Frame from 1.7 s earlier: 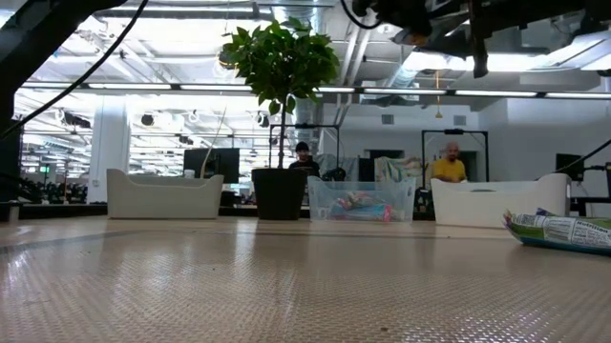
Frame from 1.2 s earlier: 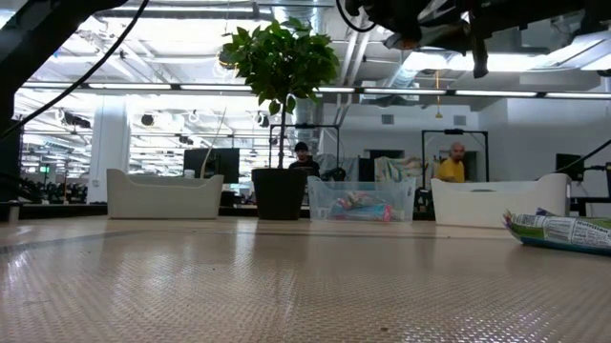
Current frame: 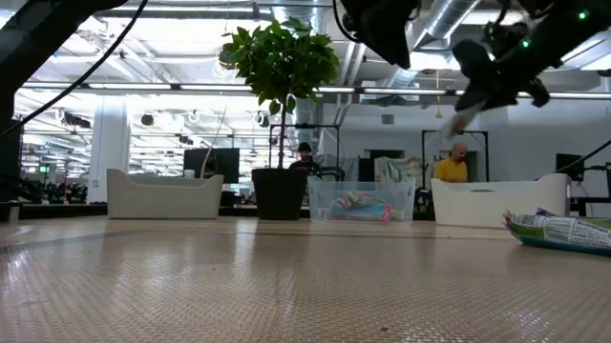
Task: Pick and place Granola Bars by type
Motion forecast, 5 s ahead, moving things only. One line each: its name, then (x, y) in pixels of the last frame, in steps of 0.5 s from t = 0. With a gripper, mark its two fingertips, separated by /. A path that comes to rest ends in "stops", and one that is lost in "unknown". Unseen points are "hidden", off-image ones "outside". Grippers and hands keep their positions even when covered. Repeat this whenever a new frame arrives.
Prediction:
robot's left gripper: (396, 62)/(408, 68) (394, 101)/(399, 103) (402, 126)/(408, 127) (347, 115)/(351, 111) (229, 106)/(217, 93) (180, 111)/(162, 95) (166, 120)/(146, 108) stops
robot's right gripper: (457, 109)/(463, 112) (492, 147)/(499, 148) (484, 164)/(504, 165) (449, 145)/(471, 152) (433, 122)/(451, 138) (426, 102)/(441, 124) (426, 100)/(440, 126) (433, 80)/(436, 118) (497, 79)/(501, 127) outside outside

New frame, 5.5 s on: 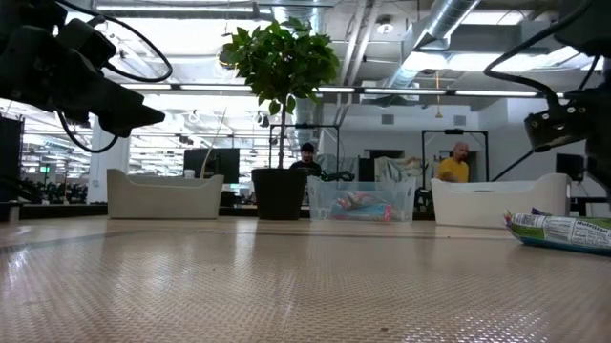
blue and purple granola bar: (581, 225) (534, 213) (465, 184) (359, 87) (299, 73) (265, 62) (235, 46) (209, 49) (189, 82) (169, 115) (154, 148)
robot's left gripper: (164, 119)/(144, 104) (164, 119)/(144, 104) (164, 119)/(144, 104) (166, 111)/(144, 100) (174, 76)/(157, 45) (203, 52)/(193, 18) (216, 44)/(212, 15) (215, 37)/(214, 22) (213, 60)/(213, 60) (171, 103)/(172, 103) (155, 115)/(166, 120)
robot's right gripper: outside (548, 215)/(548, 216) (462, 177)/(463, 178) (345, 70)/(345, 70) (308, 63)/(308, 63) (240, 46)/(240, 46) (222, 25)/(222, 25) (222, 23)/(222, 23) (237, 55)/(246, 63) (257, 90)/(274, 99) (257, 90)/(273, 99)

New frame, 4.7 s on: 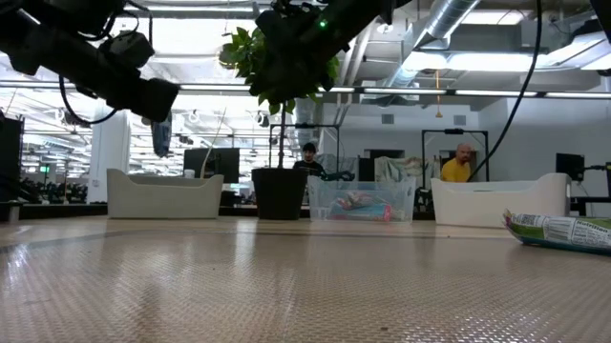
blue and purple granola bar: (161, 128) (149, 162) (141, 182) stops
green and teal granola bar: (567, 233) (567, 233) (567, 233) (567, 233) (567, 233) (567, 233) (555, 228) (495, 199) (434, 171) (384, 150) (374, 164)
robot's left gripper: (164, 110)/(168, 111) (151, 116)/(167, 123) (171, 121)/(186, 123) (180, 91)/(172, 76) (161, 89)/(140, 71) (154, 94)/(131, 74) stops
robot's right gripper: (257, 90)/(273, 99) (258, 91)/(274, 100) (276, 110)/(289, 115) (343, 146)/(351, 150) (425, 153)/(440, 162) (534, 185)/(545, 189) (605, 216)/(605, 218) outside (535, 221)/(535, 221) (368, 142)/(369, 143) (362, 156)/(364, 156)

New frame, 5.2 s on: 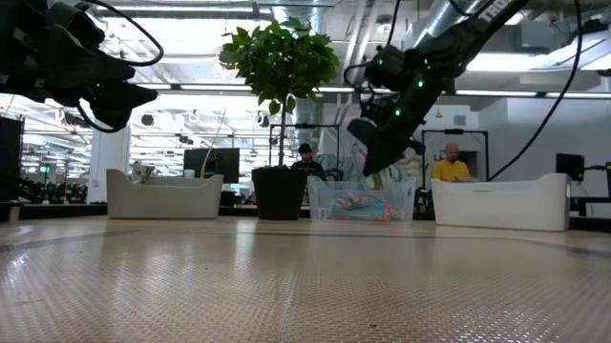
green and teal granola bar: (369, 170) (373, 179) (377, 189) (380, 197) stops
orange and light blue granola bar: hidden hidden hidden hidden hidden hidden hidden hidden hidden (502, 191) (481, 181)
robot's right gripper: (366, 172)/(368, 172) (358, 180)/(370, 181) (366, 138)/(379, 154) (488, 135)/(500, 141) outside outside outside outside outside (517, 197)/(523, 198) (446, 180)/(449, 179)

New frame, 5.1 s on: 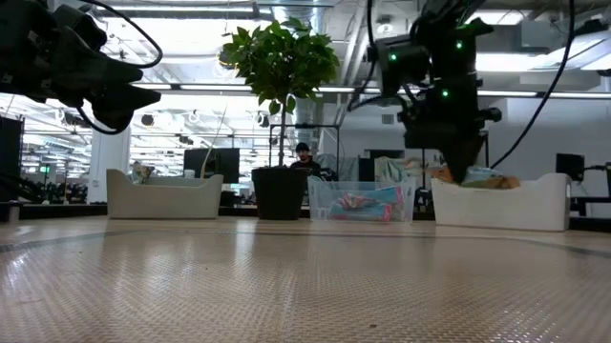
orange and light blue granola bar: (475, 178) (479, 155) (487, 180) (493, 200) stops
robot's left gripper: (160, 99)/(143, 80) (162, 100)/(146, 81) (162, 99)/(146, 81) (161, 100)/(146, 79) (162, 100)/(148, 80) (165, 102)/(155, 83) (165, 103)/(156, 84) (165, 101)/(155, 83) (162, 99)/(146, 80) stops
robot's right gripper: (458, 180)/(460, 179) (469, 156)/(471, 155) (478, 180)/(490, 173) (417, 125)/(423, 135) (443, 108)/(435, 127) (466, 101)/(452, 119) (473, 121)/(462, 136) (469, 122)/(461, 135) stops

